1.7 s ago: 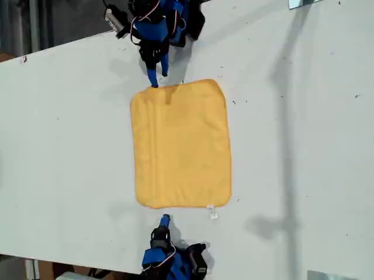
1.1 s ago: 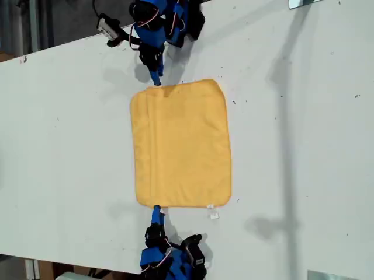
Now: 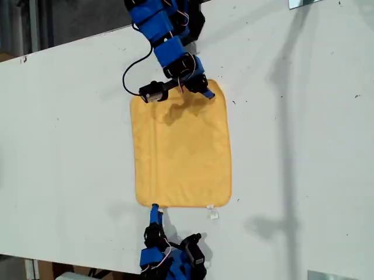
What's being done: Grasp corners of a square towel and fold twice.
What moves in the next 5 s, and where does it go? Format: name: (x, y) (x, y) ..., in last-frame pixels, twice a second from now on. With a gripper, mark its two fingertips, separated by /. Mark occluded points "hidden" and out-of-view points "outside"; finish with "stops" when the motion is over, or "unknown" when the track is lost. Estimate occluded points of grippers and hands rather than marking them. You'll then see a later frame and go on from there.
yellow towel: (181, 145) (182, 144) (182, 144) (182, 143) (182, 143) (183, 142) (183, 141) (179, 141) (169, 145) (159, 148) (156, 147)
robot's left gripper: (160, 210)/(158, 205) (160, 210)/(158, 205) (173, 213)/(172, 209) (210, 204)/(211, 196) (221, 195)/(223, 187) (231, 192)/(231, 192) (226, 200)/(226, 200) (217, 190)/(217, 190) (178, 190)/(178, 190) (133, 207)/(133, 207) (153, 191)/(153, 184)
robot's right gripper: (201, 77)/(206, 91) (212, 84)/(213, 87) (212, 82)/(212, 82) (212, 83)/(212, 83) (213, 82)/(213, 82) (214, 80)/(214, 80) (210, 77)/(210, 77) (191, 80)/(191, 80) (161, 87)/(161, 87) (122, 96)/(122, 96) (127, 102)/(127, 102)

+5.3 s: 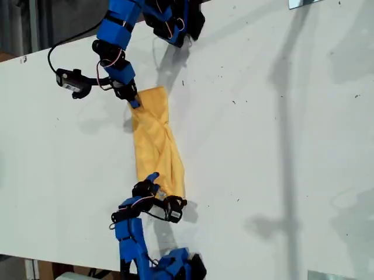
yellow towel: (157, 147) (157, 147) (157, 147) (157, 147) (149, 147) (141, 148) (143, 146) (148, 145) (151, 145) stops
robot's left gripper: (155, 181)/(155, 174) (157, 173)/(157, 165) (160, 177)/(160, 177) (155, 182)/(155, 182) (126, 202)/(126, 201) (112, 203)/(112, 203) (120, 199)/(120, 199) (140, 193)/(140, 192) (147, 194)/(147, 194) (147, 198)/(147, 189) (138, 202)/(138, 192)
robot's right gripper: (133, 102)/(133, 102) (136, 96)/(136, 96) (137, 95)/(137, 95) (135, 93)/(135, 93) (112, 95)/(112, 95) (107, 97)/(107, 97) (112, 93)/(112, 94) (127, 91)/(127, 91) (138, 92)/(138, 92) (139, 92)/(142, 105) (132, 82)/(135, 100)

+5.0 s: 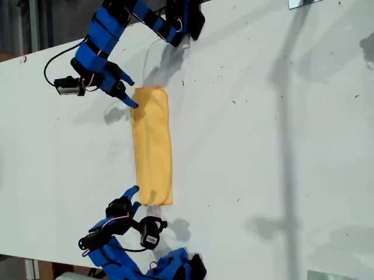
yellow towel: (153, 146) (153, 146) (152, 144) (147, 128) (141, 107) (138, 107) (141, 121) (144, 127) (149, 131) stops
robot's left gripper: (138, 202)/(138, 192) (143, 215)/(141, 206) (158, 226)/(155, 219) (165, 225)/(161, 219) (170, 218)/(166, 212) (165, 216)/(161, 210) stops
robot's right gripper: (132, 82)/(135, 100) (142, 83)/(145, 101) (146, 80)/(148, 96) (148, 67)/(148, 68) (133, 53)/(133, 54) (110, 66)/(109, 66) (123, 113)/(123, 114) (135, 135)/(135, 136) (135, 139)/(140, 152) (124, 97)/(124, 112) (144, 73)/(139, 86)

